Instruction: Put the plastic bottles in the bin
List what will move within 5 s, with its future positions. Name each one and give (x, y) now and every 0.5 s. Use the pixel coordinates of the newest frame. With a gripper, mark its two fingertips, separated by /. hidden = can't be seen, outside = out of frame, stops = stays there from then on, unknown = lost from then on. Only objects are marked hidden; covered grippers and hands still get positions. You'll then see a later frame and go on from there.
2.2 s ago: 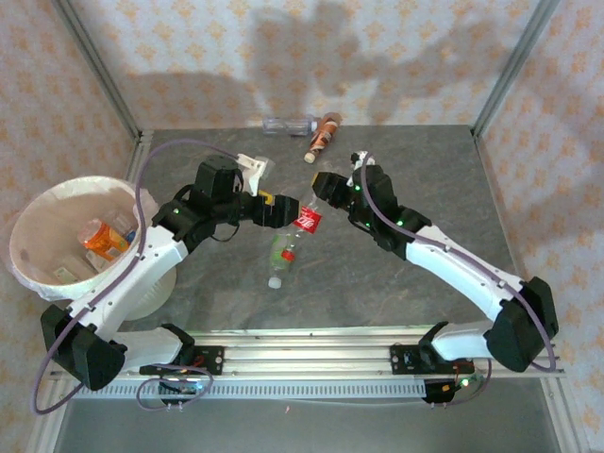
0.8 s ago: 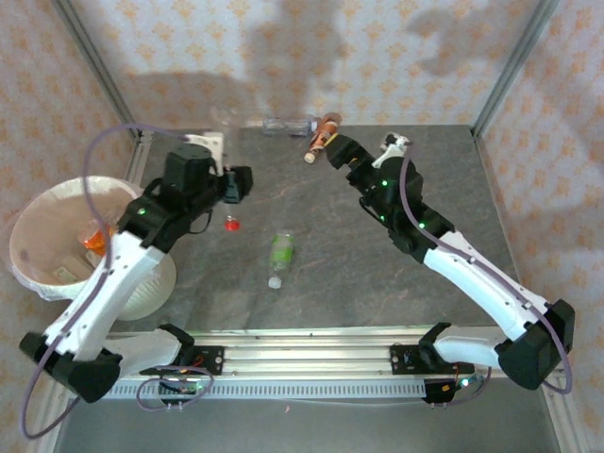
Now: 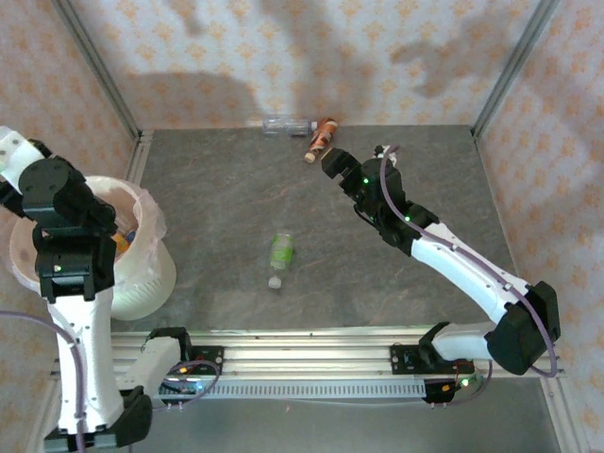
clear bottle with red label: hidden hidden (19, 238) hidden hidden (60, 237) stops
green-label bottle: (280, 259) (280, 259) (280, 259) (280, 259) (280, 259) (280, 259) (280, 259) (285, 259) (288, 251) (235, 227) (146, 197)
robot's left gripper: outside/(16, 149) outside/(14, 187) outside/(3, 208) outside/(10, 203) (60, 174)/(95, 143) (215, 178)/(249, 165) (262, 238)/(296, 235) (274, 252)/(298, 255) (280, 247)/(297, 248) (274, 186)/(293, 187) (172, 141)/(196, 137)
robot's right gripper: (330, 155)/(353, 175) (332, 158)/(357, 177) (333, 159)/(359, 177) (335, 163)/(361, 182) (329, 176)/(357, 194) (318, 199)/(346, 218) (365, 191)/(392, 213) (370, 206)/(396, 227) (376, 197)/(403, 218) (378, 196)/(406, 217) (374, 190)/(402, 211)

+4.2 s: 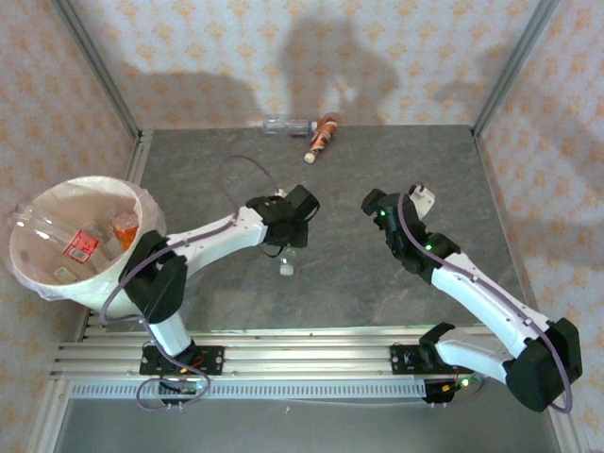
clear bottle with red label: (60, 237) (60, 237) (60, 237) (59, 238) (57, 241) (55, 247) (55, 253) stops
green-label bottle: (289, 245) (199, 215) (110, 184) (57, 166) hidden hidden hidden (92, 227) stops
robot's left gripper: (282, 236)/(299, 237) (240, 162)/(262, 162) (117, 140)/(143, 133) (41, 182)/(62, 167) (36, 205)/(63, 174) (61, 198)/(90, 162) (151, 154)/(185, 130) (246, 145)/(281, 133) (241, 161)/(277, 150) (210, 176)/(245, 163) (216, 180)/(250, 168)
robot's right gripper: (377, 196)/(404, 217) (378, 194)/(405, 216) (372, 190)/(400, 210) (362, 185)/(390, 205) (357, 186)/(385, 205) (353, 185)/(381, 203) (351, 183)/(381, 199) (353, 164)/(383, 179) (313, 148)/(337, 161) (305, 155)/(322, 166) (307, 151)/(320, 160)

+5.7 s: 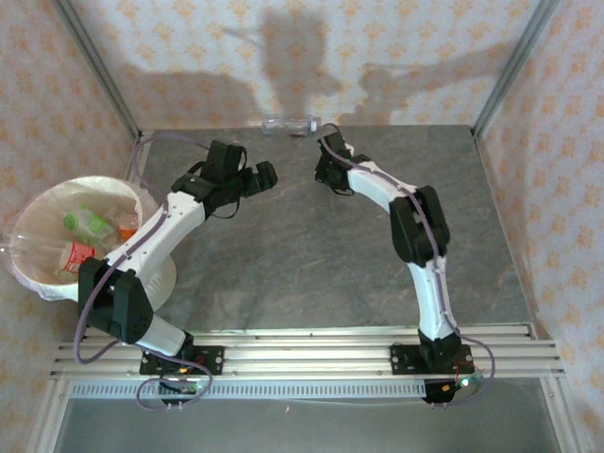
brown coffee bottle: hidden (338, 168) (316, 171) (312, 171) (224, 167) (113, 162) (49, 169) (52, 194) (55, 216) hidden hidden
robot's left gripper: (239, 188)/(270, 175) (294, 181)/(317, 170) (310, 173)/(332, 162) (315, 161)/(327, 154) (261, 137)/(280, 131) (102, 132)/(130, 121) (17, 165)/(42, 146) (48, 200)/(68, 180) (45, 202)/(71, 165) (56, 200)/(81, 163) (81, 204)/(105, 168)
robot's right gripper: (323, 174)/(329, 177) (336, 193)/(343, 195) (321, 202)/(326, 202) (314, 204)/(327, 203) (341, 179)/(367, 169) (356, 167)/(389, 170) (347, 152)/(381, 156) (340, 146)/(371, 153) (342, 145)/(372, 155) (342, 149)/(373, 158) (349, 154)/(381, 161)

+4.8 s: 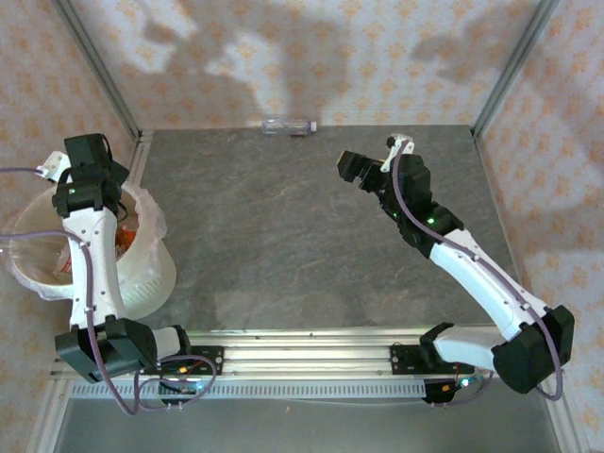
clear bottle with red label: (53, 255) (53, 257) (68, 270) stops
clear bottle with white cap: (289, 126) (289, 126) (289, 126) (289, 126) (289, 126) (289, 126) (289, 126) (309, 126) (329, 135) (337, 144) (341, 152)
robot's left gripper: (78, 208)/(103, 173) (85, 220)/(107, 183) (91, 206)/(113, 170) (191, 135)/(223, 113) (277, 132)/(306, 120) (244, 116)/(264, 98) (252, 124)/(266, 107) (280, 126)/(293, 112) (306, 136)/(322, 126) (305, 135)/(328, 130) (315, 155)/(334, 147)
robot's right gripper: (347, 154)/(378, 162) (349, 159)/(383, 165) (349, 160)/(383, 165) (353, 155)/(385, 164) (340, 123)/(364, 139) (324, 98)/(340, 116) (323, 110)/(337, 128) (321, 111)/(336, 128) (342, 116)/(357, 136) (352, 121)/(366, 144) (341, 136)/(358, 159)

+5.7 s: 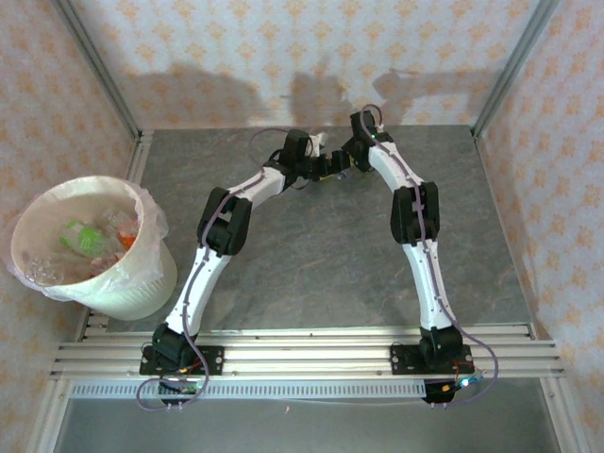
clear bottle with white cap: (345, 162) (342, 159) (339, 156) (323, 138) (312, 127) (308, 125) (254, 134) (126, 144) (29, 157) (53, 175) (76, 193)
robot's left gripper: (334, 170)/(352, 162) (314, 155)/(331, 148) (286, 144)/(304, 133) (302, 158)/(317, 157) (316, 151)/(321, 151) (315, 153)/(319, 154) (284, 157)/(294, 158) (154, 155)/(171, 151) (59, 202)/(79, 191) (65, 226)/(95, 209) (57, 237)/(102, 206)
robot's right gripper: (350, 150)/(361, 161) (355, 148)/(365, 156) (331, 148)/(340, 150) (312, 129)/(316, 133) (305, 113)/(307, 117) (302, 112)/(304, 119) (336, 102)/(358, 111) (344, 110)/(372, 122) (336, 117)/(364, 129) stops

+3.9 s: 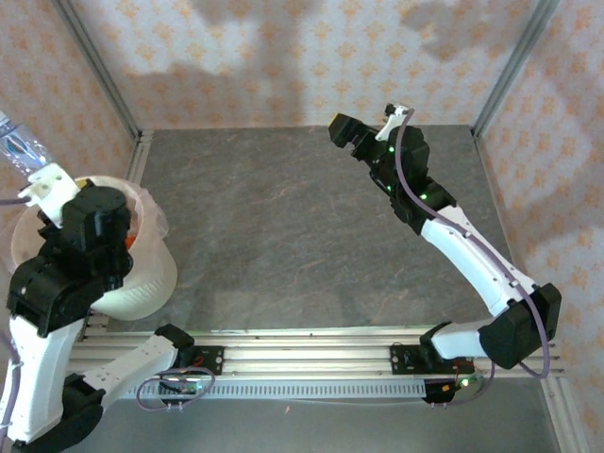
clear bottle with white cap: (25, 153) (48, 171) (72, 189) (82, 197) (84, 198) (88, 196) (99, 184) (109, 172) stops
white bin with liner: (92, 247) (92, 247) (92, 247) (92, 247) (92, 247) (92, 244) (96, 228) (99, 211) stops
robot's left gripper: (59, 197)/(79, 185) (63, 220)/(83, 209) (62, 235)/(106, 207) (23, 276)/(68, 233) (32, 275)/(75, 235) (60, 253)/(96, 218) (82, 205)/(122, 181) (86, 182)/(127, 156) (167, 163)/(192, 156) (233, 180)/(268, 184) (198, 208)/(233, 213)
robot's right gripper: (337, 117)/(366, 129) (335, 121)/(364, 132) (333, 118)/(361, 130) (328, 114)/(356, 127) (327, 122)/(356, 134) (328, 125)/(358, 136) (329, 126)/(360, 137) (334, 122)/(365, 135) (409, 153)/(445, 169) (434, 202)/(468, 217) (416, 207)/(447, 217)

